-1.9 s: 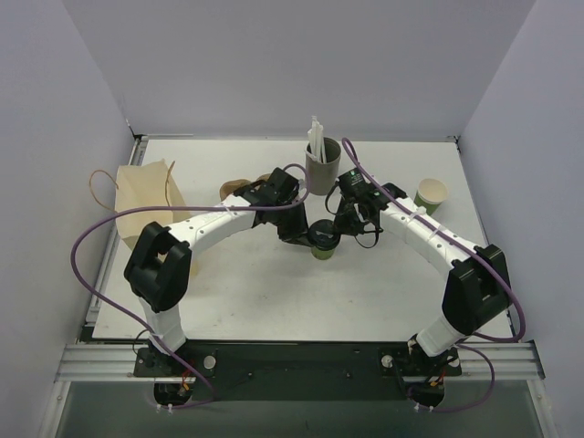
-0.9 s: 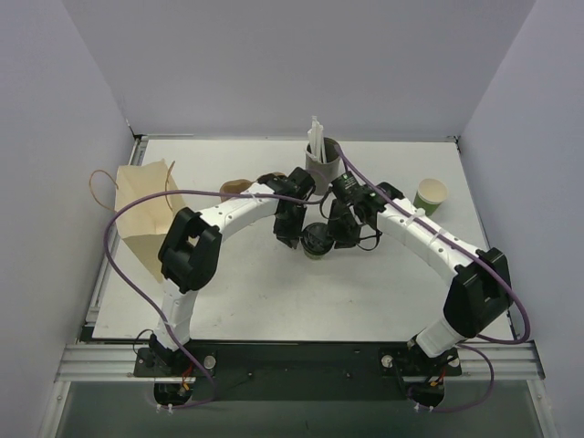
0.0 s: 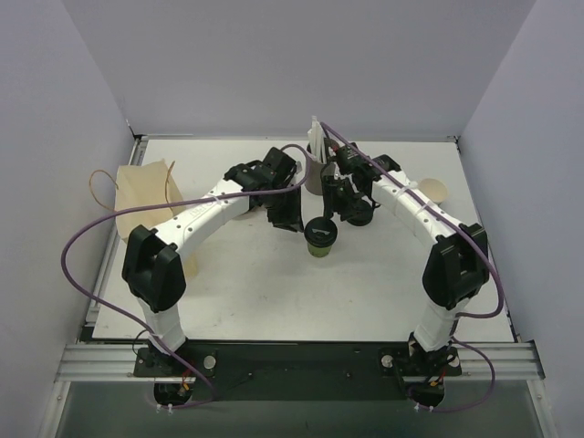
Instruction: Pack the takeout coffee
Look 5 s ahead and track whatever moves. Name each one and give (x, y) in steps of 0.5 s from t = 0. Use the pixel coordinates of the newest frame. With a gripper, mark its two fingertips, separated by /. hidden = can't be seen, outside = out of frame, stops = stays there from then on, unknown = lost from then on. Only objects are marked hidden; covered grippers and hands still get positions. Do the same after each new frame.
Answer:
green coffee cup with black lid: (320, 236) (320, 239) (314, 258) stops
robot's left gripper: (298, 231)/(303, 230) (308, 232)/(313, 231) (304, 220)/(311, 220) (299, 248)/(307, 249) (297, 251)/(305, 252) (296, 247)/(303, 248) (294, 246)/(302, 247) (295, 244)/(303, 247) (296, 229)/(308, 233) (295, 251)/(304, 251) (294, 250)/(301, 251)
robot's right gripper: (326, 219)/(340, 219) (328, 226)/(336, 227) (325, 248)/(336, 252) (330, 236)/(339, 239) (330, 246)/(337, 248) (327, 250)/(332, 252) (323, 255)/(326, 256) (325, 254)/(331, 255) (332, 234)/(338, 237) (327, 242)/(332, 244) (327, 246)/(332, 248)

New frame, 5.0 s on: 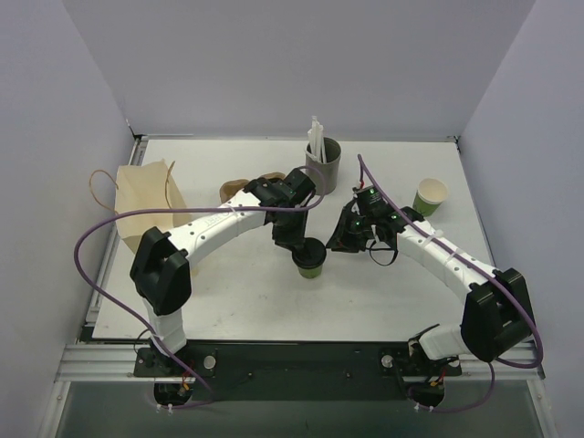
green coffee cup with black lid: (309, 257) (308, 254) (308, 254) (308, 254) (305, 253) (300, 253) (296, 252) (299, 248) stops
robot's left gripper: (293, 250)/(300, 250) (294, 243)/(300, 244) (294, 242)/(300, 243) (295, 242)/(300, 243) (293, 241)/(298, 243) (289, 242)/(294, 243) (284, 241)/(290, 243) (290, 232)/(299, 234) (284, 227)/(295, 228) (282, 246)/(289, 246) (285, 246)/(289, 245)
robot's right gripper: (327, 246)/(332, 248) (329, 252)/(333, 254) (330, 246)/(334, 248) (327, 247)/(332, 249) (322, 247)/(326, 248) (317, 251)/(320, 252) (312, 248)/(316, 249) (318, 238)/(323, 239) (308, 236)/(313, 237) stops

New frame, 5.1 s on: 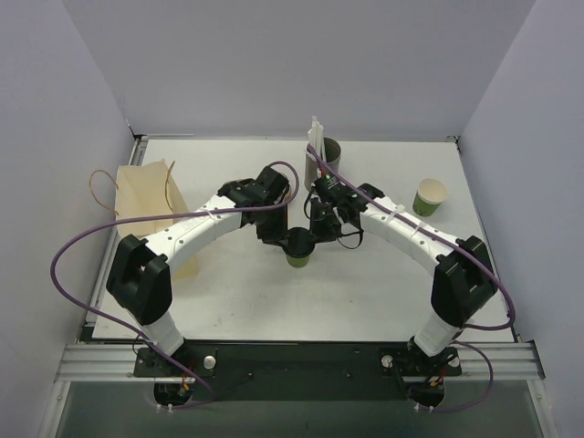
robot's left gripper: (285, 246)/(289, 245) (289, 234)/(294, 234) (287, 230)/(296, 231) (291, 239)/(298, 238) (293, 239)/(300, 237) (293, 239)/(300, 238) (292, 239)/(302, 238) (292, 239)/(300, 238) stops
robot's right gripper: (308, 241)/(312, 242) (306, 254)/(312, 255) (316, 230)/(324, 232) (314, 228)/(322, 228) (315, 234)/(321, 234) stops

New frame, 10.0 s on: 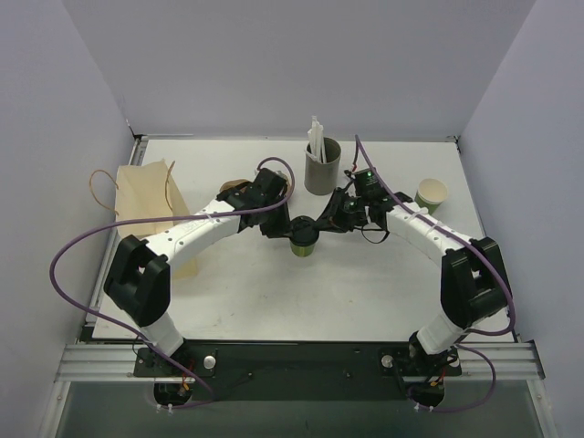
green coffee cup with black lid: (304, 236) (303, 235) (303, 235) (311, 227) stops
robot's left gripper: (289, 239)/(293, 238) (289, 237)/(293, 236) (285, 238)/(293, 237) (287, 230)/(297, 229) (279, 224)/(289, 222) (268, 217)/(278, 215) stops
robot's right gripper: (314, 229)/(317, 231) (313, 226)/(317, 228) (312, 224)/(317, 226) (315, 219)/(321, 221) (307, 219)/(330, 220) (304, 220)/(331, 217) (305, 217)/(333, 214) (300, 217)/(328, 213) (299, 222)/(326, 217) stops

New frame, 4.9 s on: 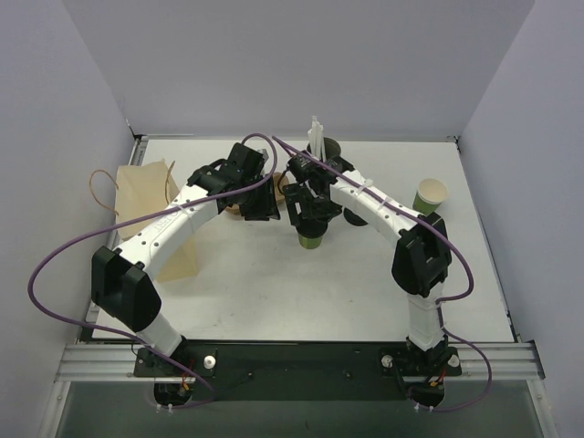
green coffee cup with black lid: (311, 229) (316, 229) (356, 232) (403, 243) (428, 253) (428, 253) (428, 253) (428, 253) (428, 253) hidden hidden
robot's left gripper: (269, 219)/(279, 217) (268, 218)/(278, 217) (265, 221)/(275, 220) (263, 225)/(273, 225) (264, 228)/(274, 228) (263, 227)/(273, 227) (262, 225)/(272, 224) (241, 194)/(248, 192) (224, 198)/(230, 196) (220, 199)/(227, 196) (217, 198)/(224, 195)
robot's right gripper: (298, 226)/(325, 219) (300, 225)/(325, 220) (329, 223)/(355, 222) (404, 235)/(430, 245) (420, 243)/(446, 258) (416, 240)/(446, 257) (417, 240)/(449, 259) (363, 199)/(392, 208) (318, 202)/(340, 205) (316, 199)/(337, 202) (313, 203)/(335, 205)

